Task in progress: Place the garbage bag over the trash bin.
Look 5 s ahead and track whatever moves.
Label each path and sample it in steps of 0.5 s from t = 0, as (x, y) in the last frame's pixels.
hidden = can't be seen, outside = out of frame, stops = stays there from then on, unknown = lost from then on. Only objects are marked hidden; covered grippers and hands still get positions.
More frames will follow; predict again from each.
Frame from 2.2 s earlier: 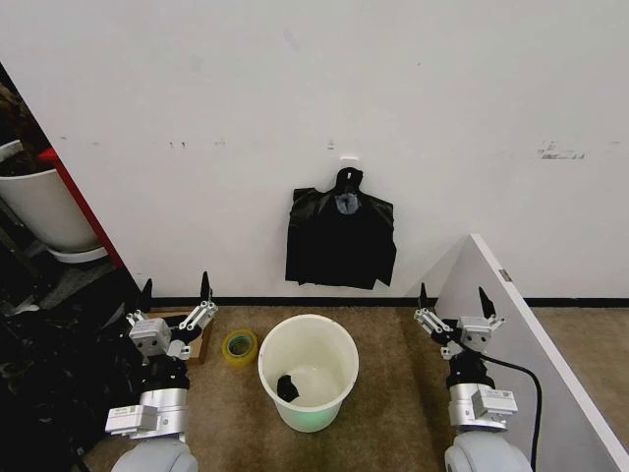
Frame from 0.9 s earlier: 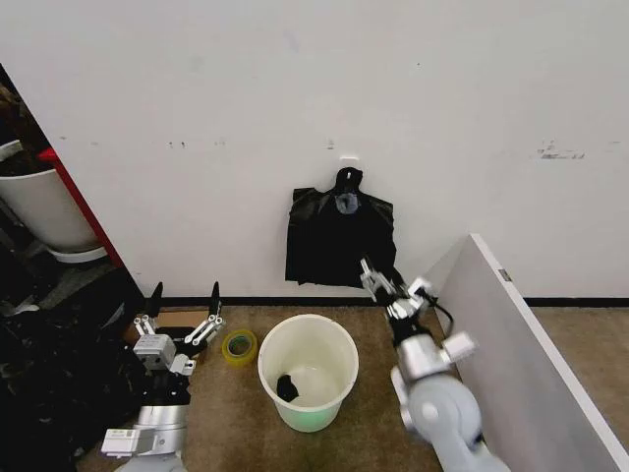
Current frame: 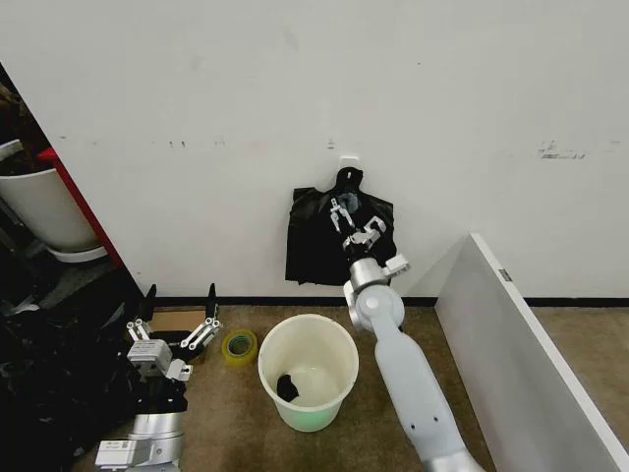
black garbage bag: (341, 237) (342, 236) (344, 234) (344, 233) (343, 235) (347, 244) (360, 267) (361, 270) (357, 273) (353, 265) (344, 249)
robot's right gripper: (342, 207) (348, 210) (352, 205) (353, 206) (356, 225) (354, 257) (363, 290) (363, 320) (368, 338) (375, 310) (373, 322)

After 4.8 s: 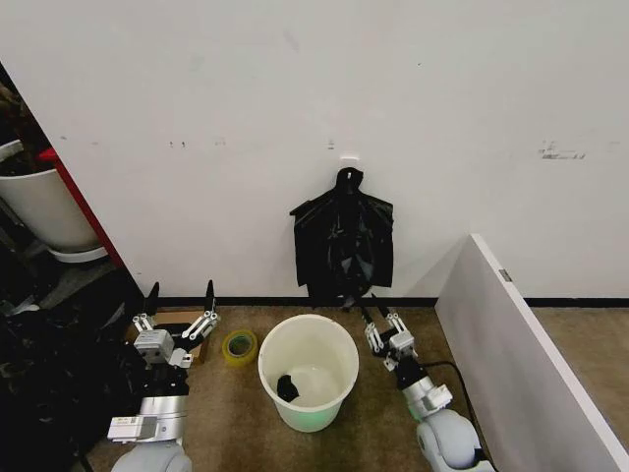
robot's left gripper: (181, 293) (183, 295) (185, 298) (185, 300) (186, 301) (186, 300) (185, 300) (190, 295) (233, 262) (279, 231) (323, 239)
robot's right gripper: (372, 306) (391, 302) (341, 282) (340, 267) (353, 269) (372, 271) (377, 268) (374, 269) (360, 256) (351, 254) (353, 251)

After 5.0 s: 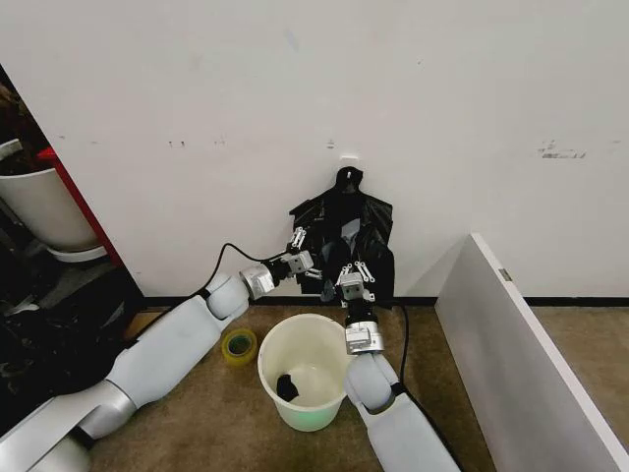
black garbage bag: (347, 252) (347, 252) (336, 250) (329, 251) (332, 265) (332, 281) (320, 294) (318, 310) (316, 319) (312, 318) (309, 336)
robot's left gripper: (323, 239) (320, 244) (307, 238) (288, 236) (287, 267) (272, 280) (250, 282) (255, 304) (255, 304) (258, 311) (259, 325)
robot's right gripper: (353, 251) (347, 249) (350, 252) (358, 258) (379, 279) (395, 293) (390, 299) (368, 315) (355, 315) (360, 307) (357, 328)

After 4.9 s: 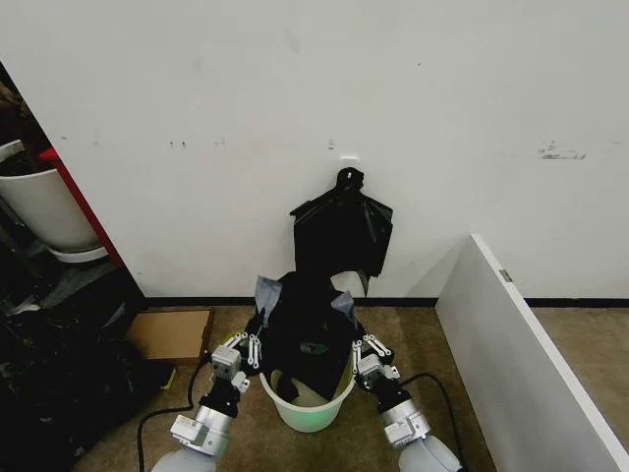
black garbage bag: (309, 333) (310, 345) (311, 357) (310, 367) (307, 377) (308, 376) (309, 376) (303, 377) (307, 379) stops
robot's left gripper: (258, 316) (260, 351) (256, 377) (250, 395) (243, 406) (240, 403) (239, 398) (233, 394) (224, 401) (224, 412) (216, 412)
robot's right gripper: (355, 323) (366, 343) (374, 373) (370, 397) (367, 404) (372, 389) (372, 387) (363, 396) (375, 416) (373, 380) (373, 328)

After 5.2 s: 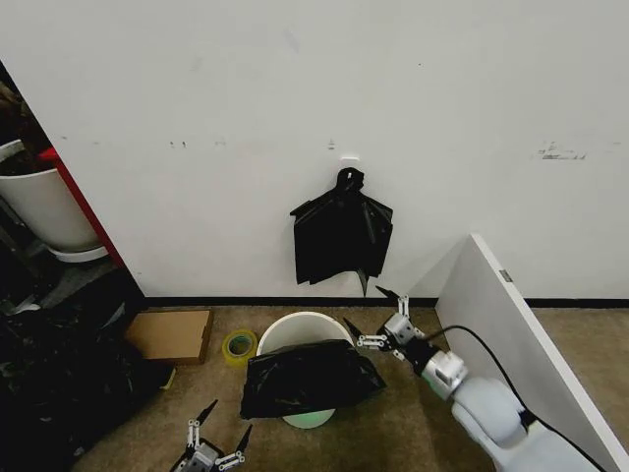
black garbage bag: (309, 380) (309, 380) (309, 380) (309, 380) (313, 375) (311, 378) (312, 378) (321, 365) stops
white plastic trash bin: (306, 368) (306, 368) (306, 368) (306, 368) (310, 365) (318, 368) (328, 370) (339, 365) stops
robot's left gripper: (228, 420) (229, 413) (226, 396) (223, 390) (220, 385) (218, 382) (228, 379) (232, 368) (231, 369) (230, 369) (234, 363)
robot's right gripper: (368, 308) (347, 310) (339, 312) (343, 316) (348, 328) (361, 341) (372, 356) (381, 369) (379, 369) (378, 374) (405, 328)

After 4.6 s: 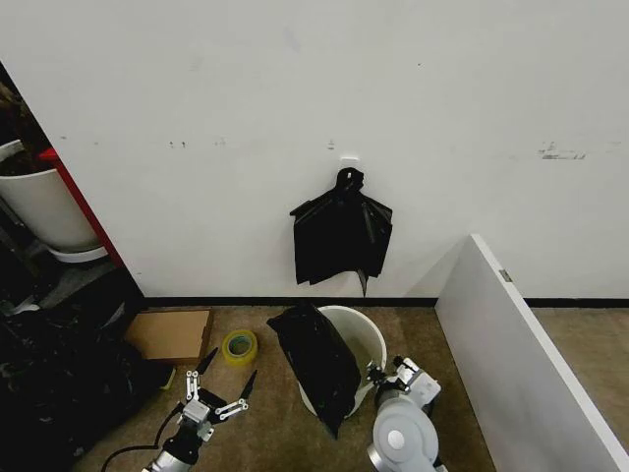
black garbage bag: (318, 364) (318, 364) (318, 364) (318, 364) (318, 364) (307, 362) (293, 360) (282, 359) (288, 359) (291, 359) (293, 358)
white plastic trash bin: (337, 364) (337, 364) (337, 364) (337, 364) (337, 364) (328, 360) (317, 356) (310, 353) (314, 357) stops
robot's left gripper: (230, 368) (233, 357) (259, 328) (280, 349) (298, 356) (302, 358) (289, 359) (256, 330) (263, 331) (280, 335) (280, 335)
robot's right gripper: (382, 371) (397, 318) (365, 315) (371, 312) (369, 314) (369, 316) (368, 317) (362, 306) (315, 333) (293, 326) (294, 314)

